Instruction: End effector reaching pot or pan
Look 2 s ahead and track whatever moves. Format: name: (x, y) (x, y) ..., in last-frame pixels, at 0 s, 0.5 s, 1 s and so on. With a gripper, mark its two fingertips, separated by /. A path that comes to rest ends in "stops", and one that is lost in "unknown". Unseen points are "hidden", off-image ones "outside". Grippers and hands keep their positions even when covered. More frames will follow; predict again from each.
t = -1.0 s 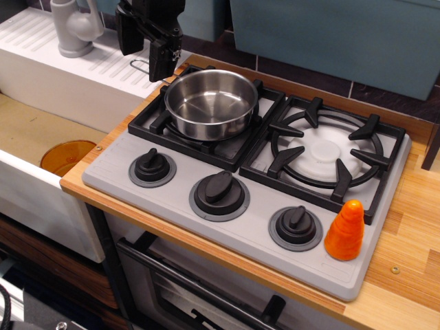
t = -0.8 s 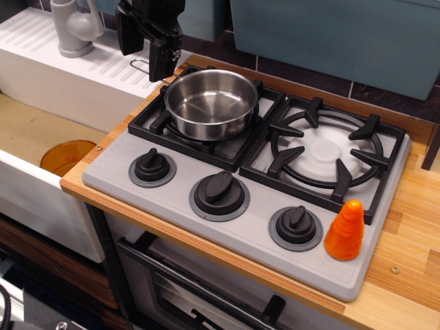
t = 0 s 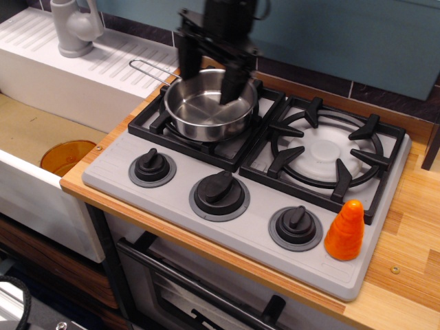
black robot gripper: (188, 78)/(227, 103) (197, 78)/(241, 99) (231, 94)/(277, 113) (230, 100)/(273, 124) (206, 118)/(247, 141)

